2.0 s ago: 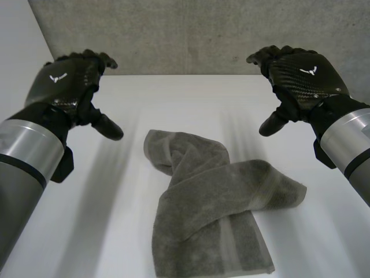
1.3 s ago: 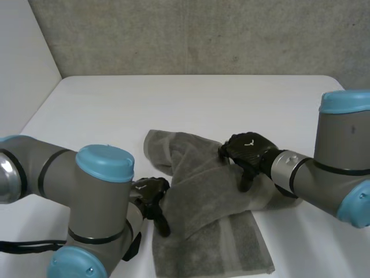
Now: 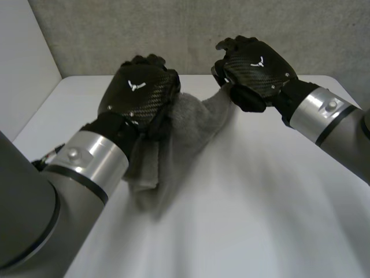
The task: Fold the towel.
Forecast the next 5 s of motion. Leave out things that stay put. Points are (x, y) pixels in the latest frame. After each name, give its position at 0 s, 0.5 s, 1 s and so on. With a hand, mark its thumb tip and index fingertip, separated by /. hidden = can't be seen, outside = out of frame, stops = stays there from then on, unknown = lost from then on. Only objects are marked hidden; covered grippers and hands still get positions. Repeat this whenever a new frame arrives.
grey towel: (169, 140) (199, 195) (205, 206) (205, 206) (206, 205) (199, 122) (207, 137) (211, 144) (215, 150) (216, 155) (214, 160)
left robot hand: (166, 129)/(176, 96) (176, 149)/(180, 95) (166, 187)/(174, 132) (160, 207)/(168, 172) (162, 204)/(168, 192) (149, 64)/(156, 49) (145, 122)/(153, 105) (165, 155)/(172, 129) (186, 189)/(191, 154) (194, 205)/(198, 168) (181, 195)/(186, 167)
right robot hand: (232, 91)/(221, 84) (257, 109)/(232, 60) (257, 198)/(228, 141) (245, 238)/(222, 197) (238, 223)/(230, 211) (253, 42)/(242, 26) (273, 90)/(264, 77) (272, 97)/(264, 86) (271, 104)/(264, 95) (269, 118)/(262, 109) (266, 140)/(257, 129)

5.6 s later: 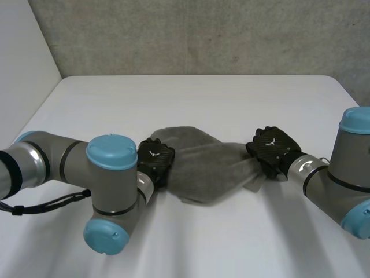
grey towel: (211, 165) (208, 157) (199, 150) (188, 162) (188, 174) stops
left robot hand: (165, 182)/(172, 166) (156, 154)/(164, 137) (146, 132)/(160, 105) (145, 157)/(165, 115) (169, 192)/(177, 147) (182, 192)/(189, 164) (198, 200)/(201, 165) (189, 188)/(191, 151) (182, 178)/(184, 141) (185, 180)/(188, 151) (188, 181)/(192, 161)
right robot hand: (261, 166)/(252, 153) (250, 151)/(239, 141) (237, 135)/(224, 123) (226, 149)/(213, 131) (239, 173)/(219, 133) (259, 181)/(242, 154) (275, 187)/(256, 155) (264, 182)/(249, 159) (256, 178)/(243, 162) (256, 177)/(244, 164) (256, 176)/(246, 166)

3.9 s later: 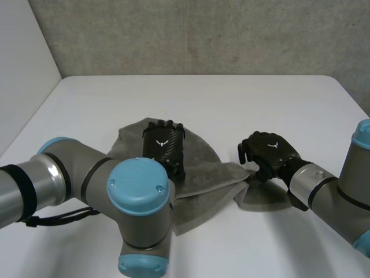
grey towel: (188, 174) (188, 174) (188, 174) (190, 143) (194, 67) (190, 151) (189, 151) (191, 151) (201, 147) (204, 143) (201, 134)
left robot hand: (181, 178)/(183, 139) (184, 179)/(187, 149) (187, 181)/(191, 159) (184, 131)/(190, 118) (172, 5)/(182, 0) (184, 170)/(195, 159) (192, 166)/(202, 149) (180, 171)/(189, 154) (148, 153)/(153, 140) (131, 134)/(136, 120) (135, 125)/(141, 112)
right robot hand: (256, 178)/(243, 162) (256, 177)/(244, 164) (256, 176)/(245, 166) (260, 132)/(252, 122) (272, 24)/(265, 9) (239, 160)/(225, 147) (236, 152)/(228, 143) (244, 136)/(237, 126) (277, 125)/(271, 116) (294, 114)/(289, 107) (284, 107)/(277, 97)

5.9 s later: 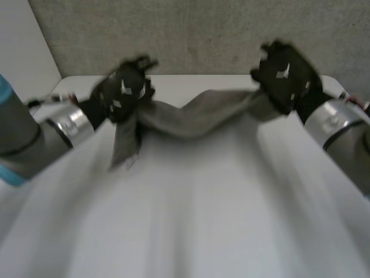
grey towel: (194, 119) (190, 139) (194, 138) (199, 137) (202, 125) (204, 114) (203, 107) (199, 104) (198, 119) (198, 133) (199, 142)
left robot hand: (141, 108)/(150, 96) (148, 169)/(158, 159) (130, 164)/(143, 146) (121, 168)/(131, 153) (94, 127)/(103, 112) (66, 86)/(75, 71) (61, 63)/(69, 47) (69, 52)/(77, 34) (73, 88)/(81, 75) (69, 112)/(77, 101) (64, 118)/(73, 104)
right robot hand: (265, 93)/(256, 79) (265, 140)/(251, 126) (281, 138)/(275, 131) (303, 137)/(297, 129) (327, 118)/(320, 108) (350, 98)/(343, 88) (343, 72)/(334, 58) (315, 41)/(305, 22) (312, 72)/(303, 60) (315, 92)/(306, 84) (320, 98)/(309, 86)

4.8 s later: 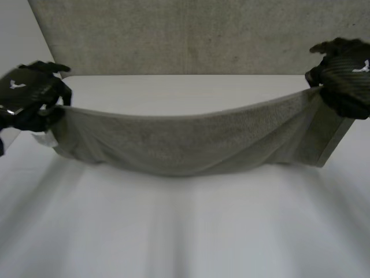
grey towel: (199, 139) (198, 146) (198, 153) (197, 160) (197, 160) (197, 160) (197, 160) (197, 160) (218, 163) (238, 166) (212, 166)
left robot hand: (60, 114)/(67, 104) (71, 124)/(81, 104) (82, 133)/(96, 105) (94, 143)/(110, 106) (106, 151)/(120, 106) (110, 154)/(123, 105) (109, 153)/(122, 104) (108, 153)/(121, 103) (106, 150)/(119, 100) (103, 146)/(115, 95) (102, 145)/(115, 94)
right robot hand: (323, 93)/(314, 86) (316, 104)/(302, 87) (309, 115)/(289, 89) (302, 126)/(277, 90) (318, 172)/(293, 139) (323, 189)/(300, 160) (320, 185)/(302, 164) (317, 182)/(303, 168) (325, 150)/(314, 136) (286, 115)/(275, 101) (214, 140)/(192, 111)

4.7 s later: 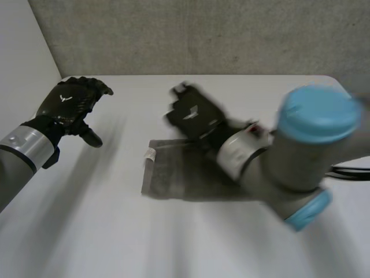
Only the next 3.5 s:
grey towel: (223, 163) (206, 168) (202, 169) (191, 168) (174, 169) (170, 170) (169, 170) (166, 170)
left robot hand: (99, 144)/(112, 93) (104, 145)/(117, 94) (140, 170)/(155, 122) (141, 164)/(153, 114) (101, 129)/(105, 75) (143, 152)/(150, 101) (154, 184)/(159, 138) (145, 174)/(151, 125)
right robot hand: (182, 129)/(170, 119) (235, 148)/(207, 107) (265, 188)/(246, 161) (241, 162)/(228, 145) (169, 192)/(140, 168) (196, 180)/(173, 131) (198, 187)/(183, 139) (193, 176)/(176, 125)

